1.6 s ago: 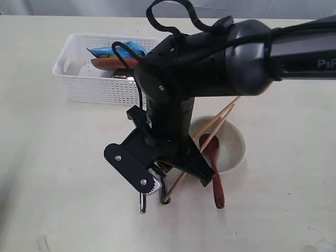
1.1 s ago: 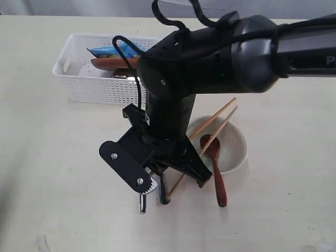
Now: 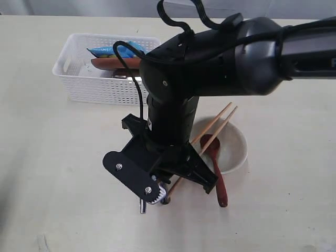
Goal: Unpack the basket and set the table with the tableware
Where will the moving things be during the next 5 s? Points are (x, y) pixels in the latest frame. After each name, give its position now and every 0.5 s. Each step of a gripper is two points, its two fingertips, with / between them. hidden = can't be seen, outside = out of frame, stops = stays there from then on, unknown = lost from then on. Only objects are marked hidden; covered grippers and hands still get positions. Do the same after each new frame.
wooden chopstick: (192, 143) (196, 145) (200, 146) stops
robot's right gripper: (163, 180)/(160, 177) (167, 180)/(164, 177) (173, 186)/(158, 171) (166, 184)/(149, 164) (175, 152)/(176, 130) (255, 120)/(275, 120) (240, 140)/(257, 144) (240, 143)/(258, 144) (230, 148)/(249, 148) (231, 150)/(249, 150) (232, 156)/(249, 155)

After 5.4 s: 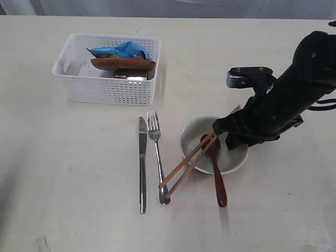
white bowl: (214, 145) (213, 150) (212, 152) (211, 154) (210, 150) (210, 145) stops
dark red wooden spoon: (216, 170) (215, 176) (217, 179) (220, 179) (222, 173) (224, 166) stops
wooden chopstick: (200, 146) (197, 153) (195, 159) (193, 164) (194, 161) (195, 155) stops
wooden chopstick: (204, 152) (202, 160) (200, 165) (197, 168) (198, 164) (199, 158) stops
robot's right gripper: (228, 146)/(245, 144) (231, 151)/(242, 149) (234, 150)/(237, 149) (230, 149)/(232, 148) (226, 143)/(230, 141) (225, 130)/(240, 125) (251, 113)/(251, 112) (248, 138)/(269, 140) (219, 121)/(239, 125) (152, 38)/(173, 38) (117, 74)/(125, 56)

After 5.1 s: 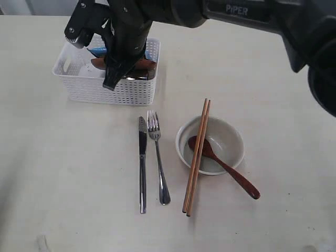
white plastic basket: (107, 69) (116, 67) (121, 66) stops
blue chip bag: (120, 52) (128, 52) (132, 52) (132, 53) (131, 55) (130, 57) stops
brown round plate: (123, 64) (128, 63) (124, 61) (107, 58) (90, 55) (143, 28) (243, 40) (241, 65) (239, 73) (237, 78) (236, 79)
robot's right gripper: (120, 73)/(127, 56) (123, 67)/(127, 58) (120, 53)/(122, 47) (102, 50)/(105, 47) (70, 53)/(73, 50) (106, 5)/(109, 1) (217, 38)/(220, 35) (221, 67)/(223, 65) (218, 76)/(220, 73) (218, 87)/(231, 75) (238, 76)/(257, 74)

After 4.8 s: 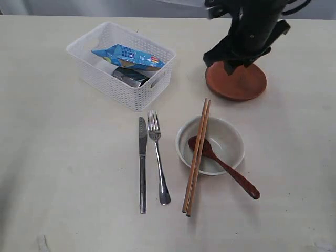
white bowl: (210, 145) (210, 145) (210, 145) (210, 145) (210, 145) (208, 149) (211, 155) (230, 152) (239, 151) stops
dark red wooden spoon: (224, 166) (224, 166) (224, 166) (224, 166) (224, 166) (224, 170) (228, 176) (248, 172) (257, 172) stops
wooden chopstick: (195, 155) (195, 155) (195, 155) (195, 155) (195, 155) (193, 160) (195, 172) (212, 167) (221, 166) (224, 167) (224, 167)
wooden chopstick: (199, 158) (199, 158) (199, 158) (199, 158) (199, 158) (197, 162) (201, 174) (218, 169) (226, 167) stops
robot's right gripper: (226, 73)/(243, 65) (246, 110)/(266, 109) (231, 138)/(251, 137) (228, 145)/(248, 145) (225, 155)/(245, 154) (231, 150)/(237, 150) (235, 156)/(239, 156) (251, 156)/(254, 156) (263, 155)/(266, 155) (258, 153)/(281, 152) (162, 52)/(188, 46)

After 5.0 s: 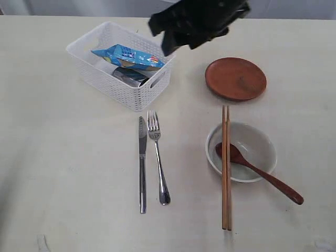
blue chip bag: (129, 57) (129, 58) (122, 53) (120, 53) (120, 54) (119, 53) (130, 53) (183, 53) (236, 53) (253, 52) (247, 49)
robot's right gripper: (162, 52)/(188, 46) (117, 66)/(138, 53) (121, 70)/(136, 59) (125, 45)/(125, 45) (99, 57)/(125, 42) (113, 60)/(137, 45) (122, 46)/(122, 45) (149, 10)/(149, 10) (264, 37)/(265, 37) (257, 48)/(258, 48) (255, 42)/(255, 42)

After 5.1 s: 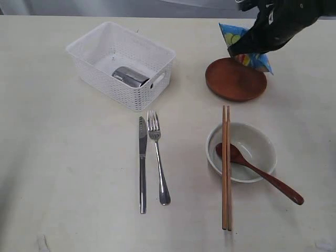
blue chip bag: (246, 48) (243, 53) (234, 60) (226, 73) (225, 77) (232, 77) (234, 77) (235, 77) (235, 73) stops
robot's right gripper: (255, 47)/(256, 47) (249, 57)/(253, 54) (242, 77)/(261, 64) (256, 89)/(275, 74) (206, 71)/(227, 65) (224, 75)/(224, 75) (225, 78)/(225, 78) (226, 70)/(226, 70) (245, 66)/(245, 66) (243, 72)/(243, 72) (140, 36)/(165, 32)

